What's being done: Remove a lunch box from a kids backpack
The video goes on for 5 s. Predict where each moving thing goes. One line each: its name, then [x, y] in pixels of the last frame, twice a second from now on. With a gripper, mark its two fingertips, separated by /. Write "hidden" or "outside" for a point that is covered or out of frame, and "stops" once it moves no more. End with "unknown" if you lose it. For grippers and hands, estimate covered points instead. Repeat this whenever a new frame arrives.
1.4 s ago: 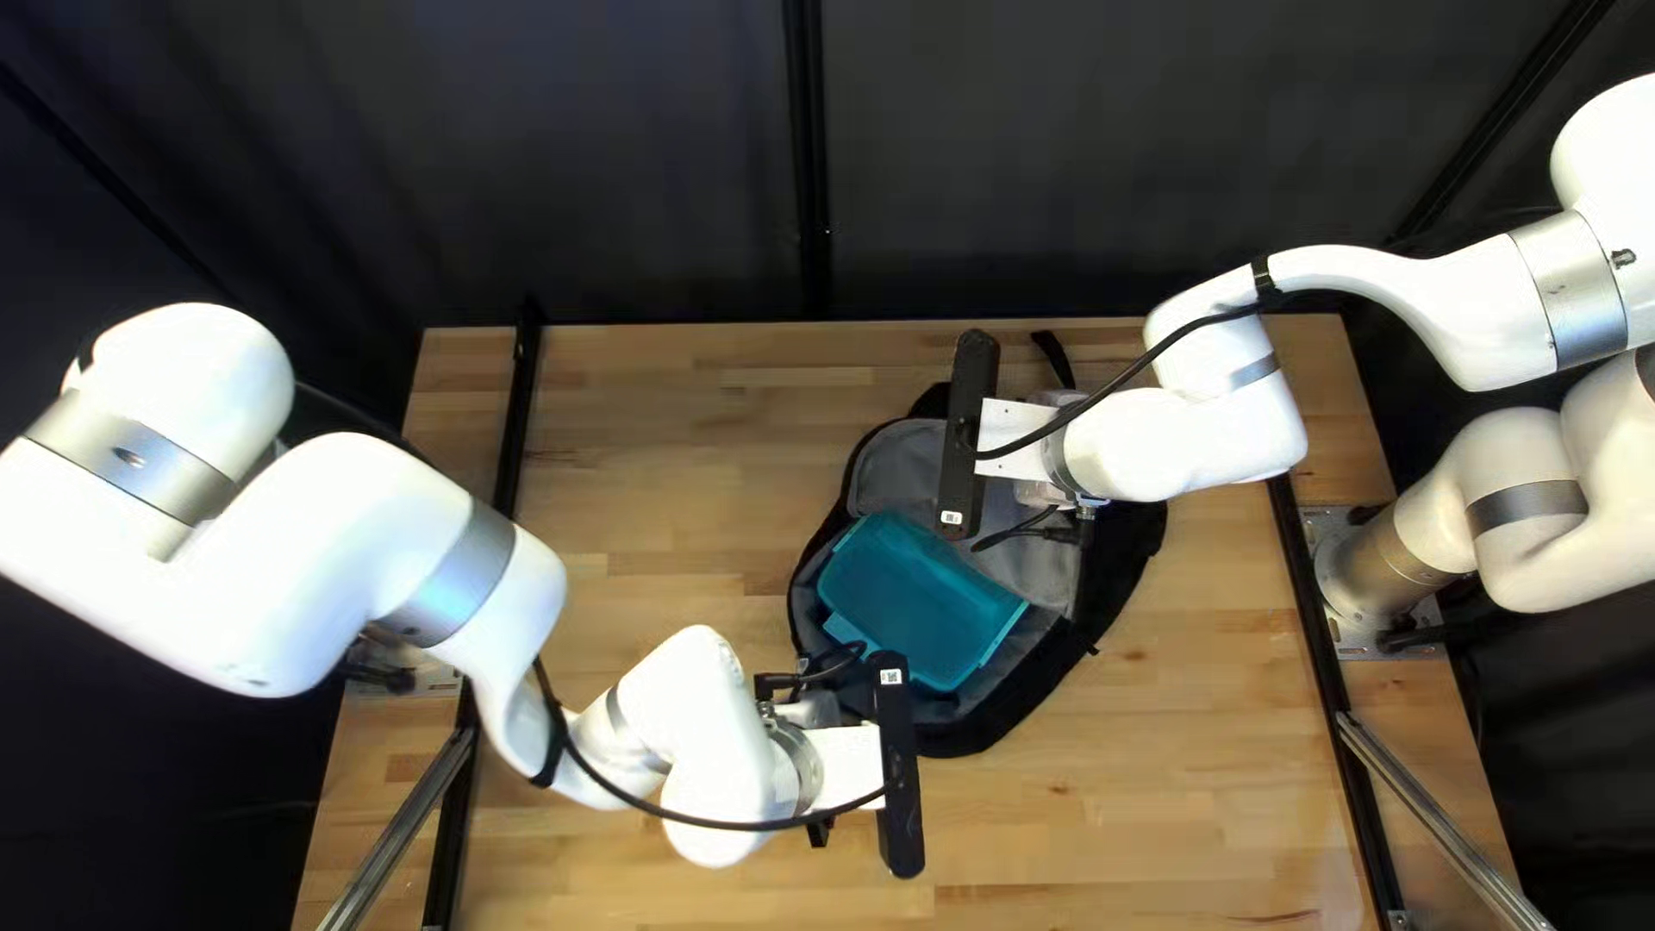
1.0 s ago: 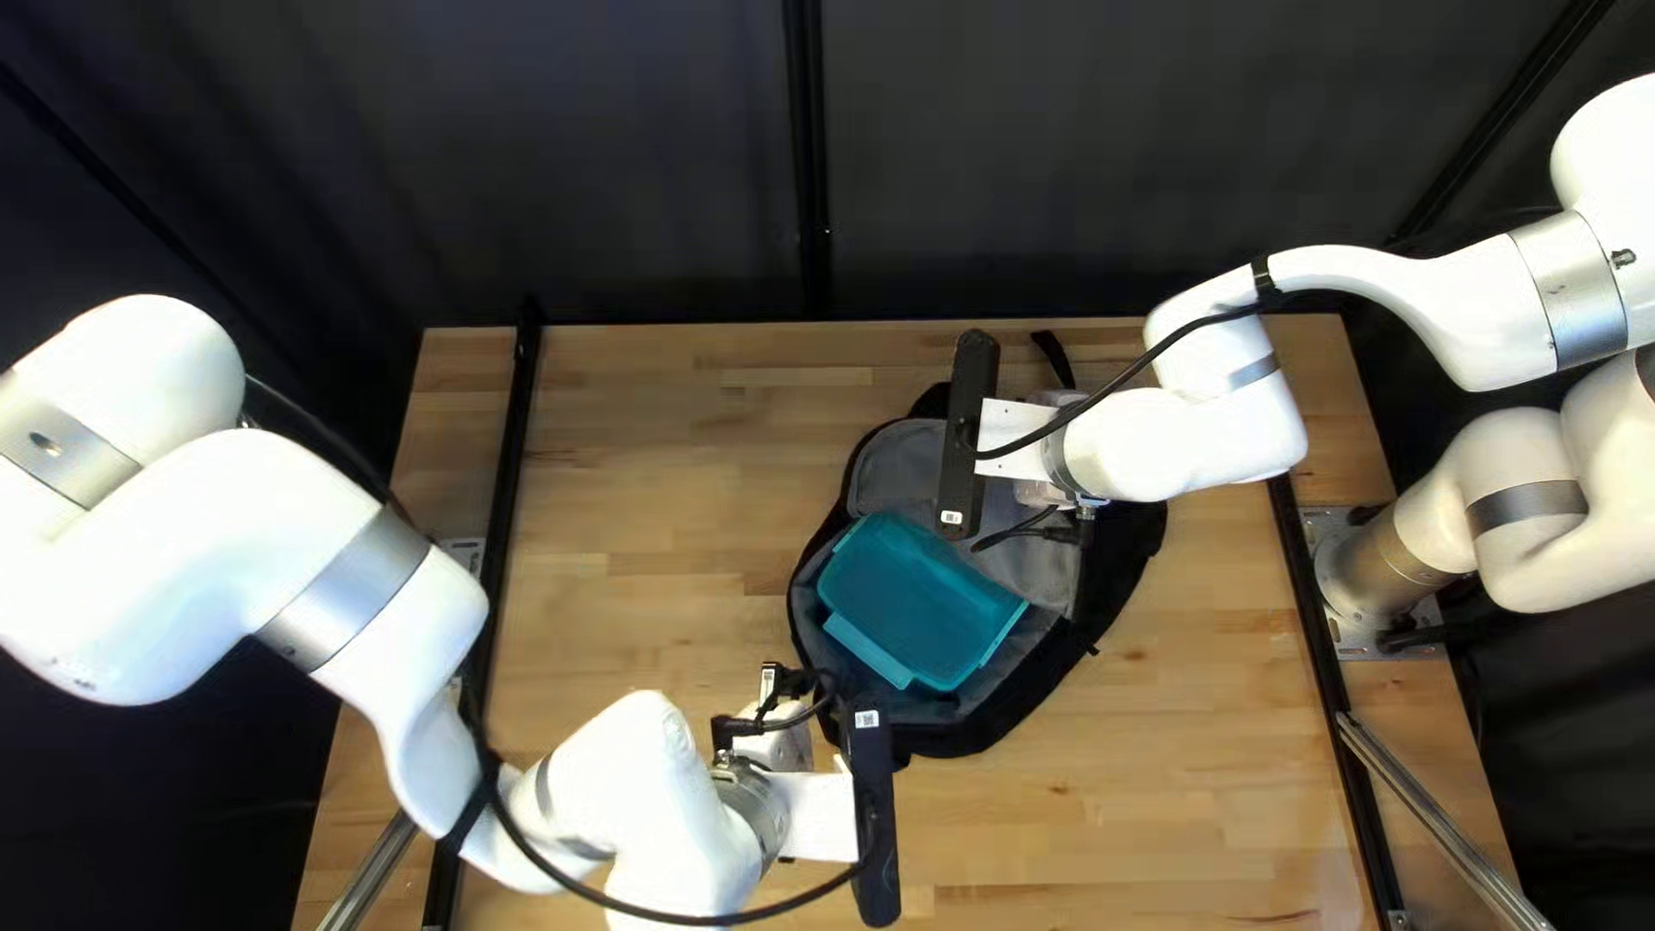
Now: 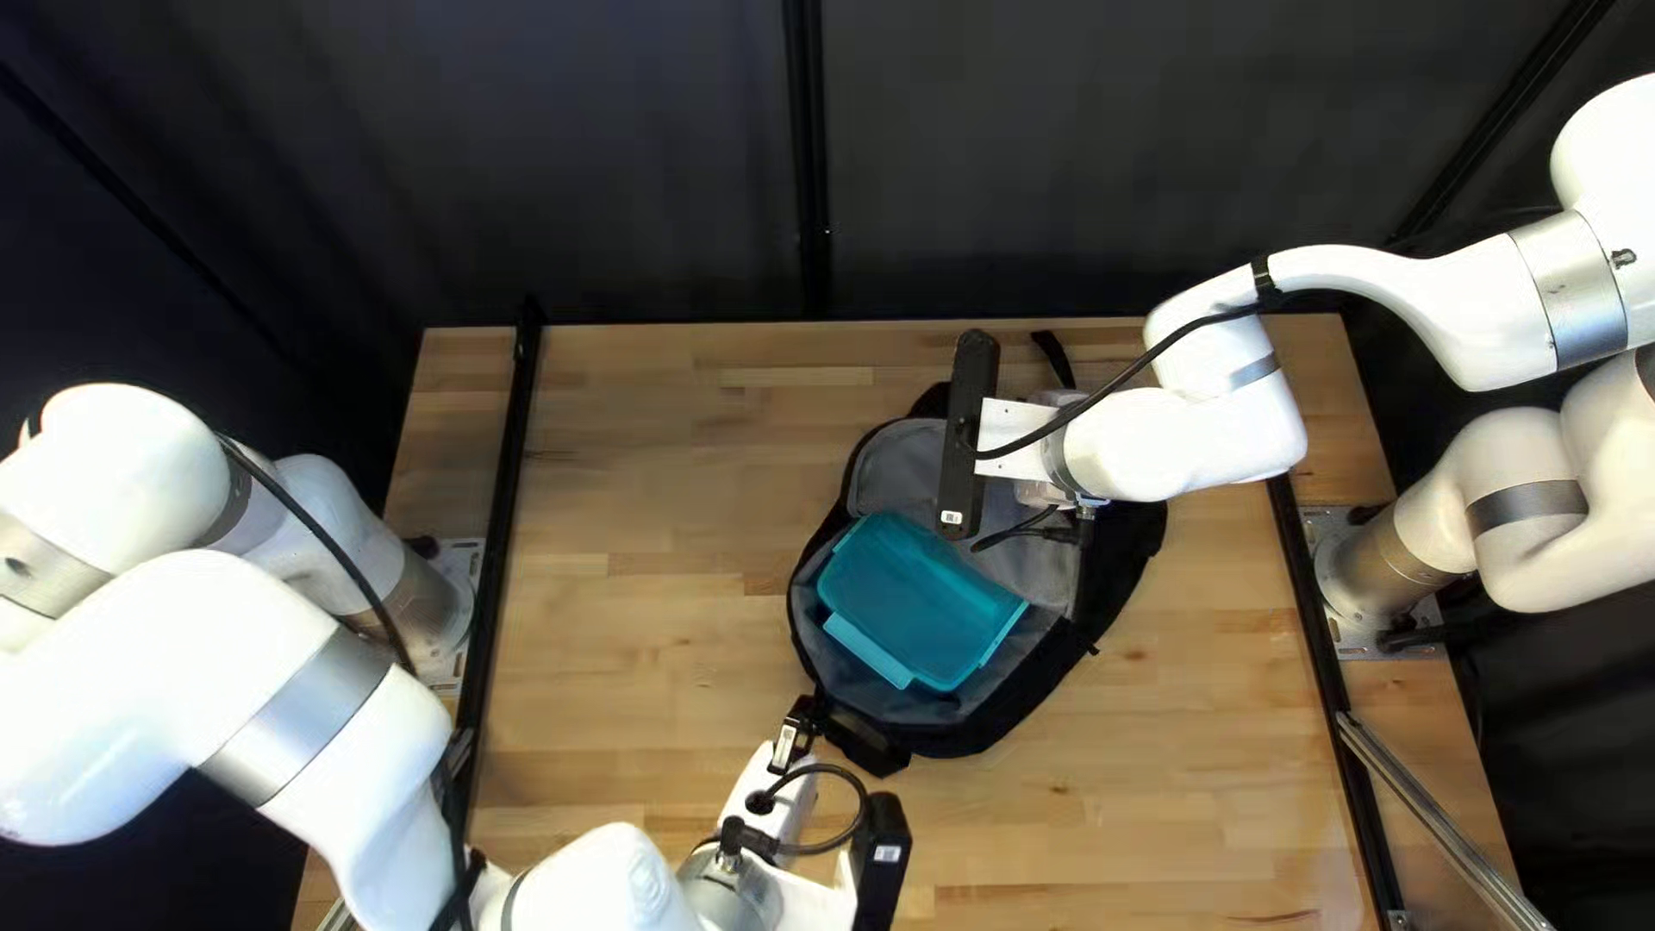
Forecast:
teal lunch box: [921, 603] [921, 603] [921, 603] [920, 603] [916, 607] [912, 611] [878, 642] [786, 702] [720, 663] [699, 541] [687, 468]
robot's left gripper: [815, 709]/[801, 793] [848, 654]/[829, 718] [893, 626]/[873, 686] [884, 647]/[884, 647] [885, 661]/[885, 661] [881, 656]/[881, 656] [857, 676]/[857, 676] [755, 711]/[755, 711] [694, 663]/[694, 663] [632, 508]/[632, 508] [648, 371]/[648, 371]

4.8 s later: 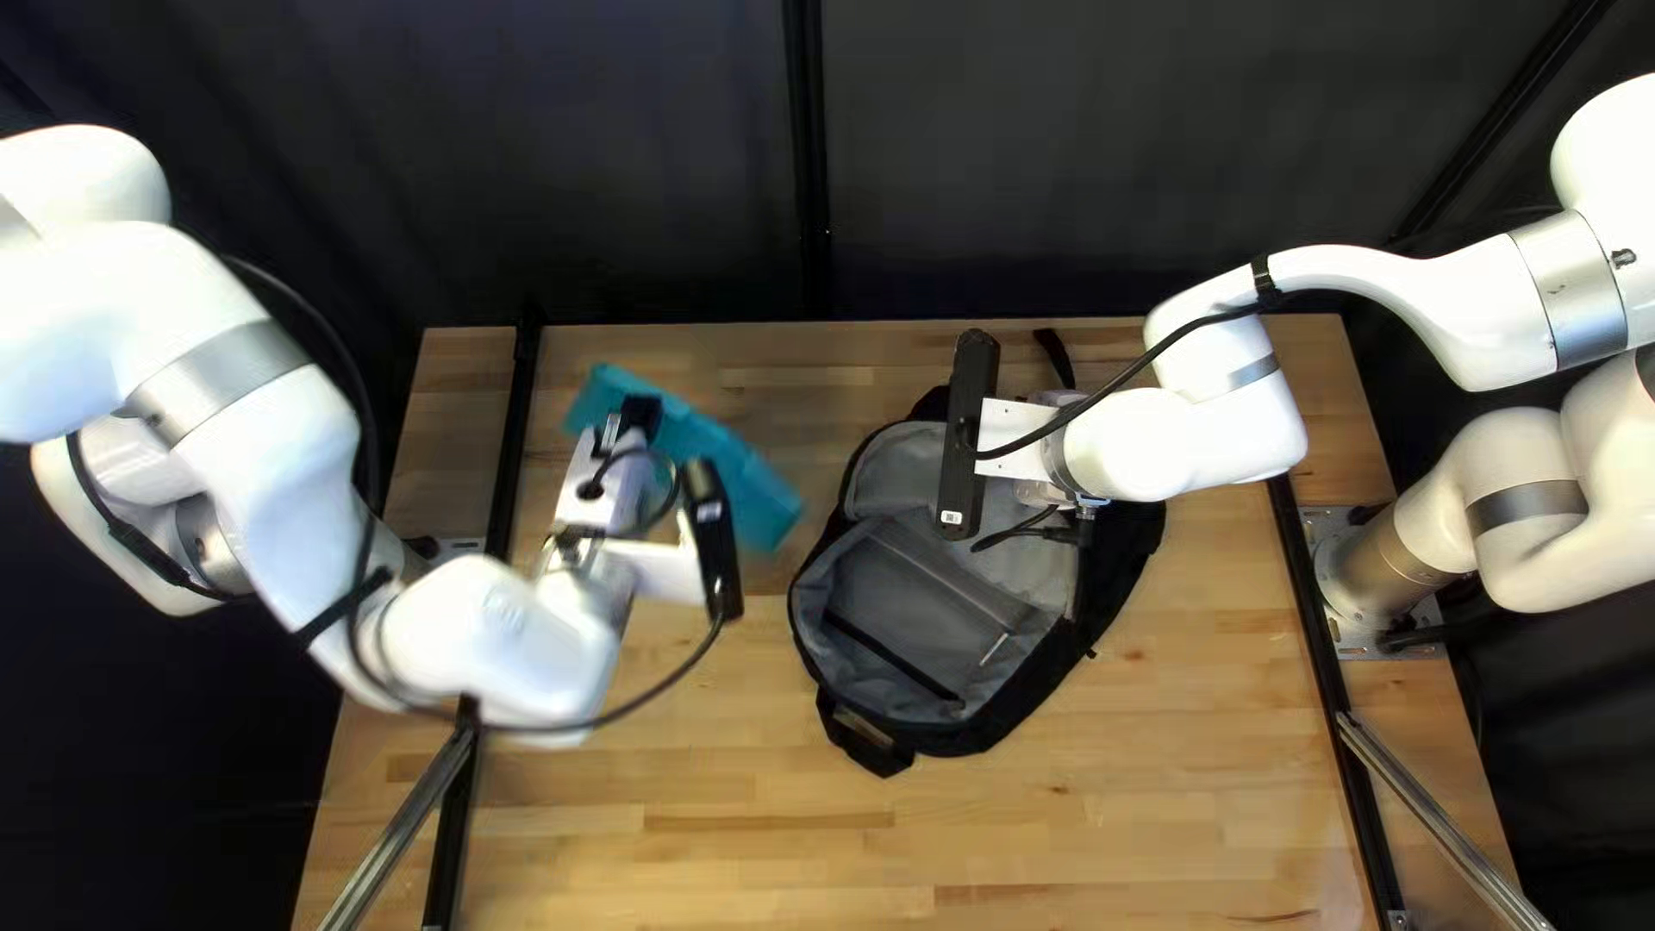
teal lunch box: [685, 458] [689, 489] [693, 520] [703, 547] [690, 522] stops
robot's left gripper: [645, 406]/[645, 406] [654, 360]/[654, 360] [666, 533]/[666, 533] [706, 614]/[707, 619] [674, 579]/[677, 605] [664, 577]/[674, 661] [674, 574]/[677, 676] [581, 525]/[578, 657] stops
robot's right gripper: [1015, 448]/[1015, 448] [1015, 448]/[1015, 448] [1015, 448]/[1015, 448] [1015, 448]/[1015, 448] [1015, 448]/[1015, 448] [1015, 448]/[1015, 448] [1015, 448]/[1015, 448] [1015, 448]/[1015, 448] [1015, 491]/[1023, 405] stops

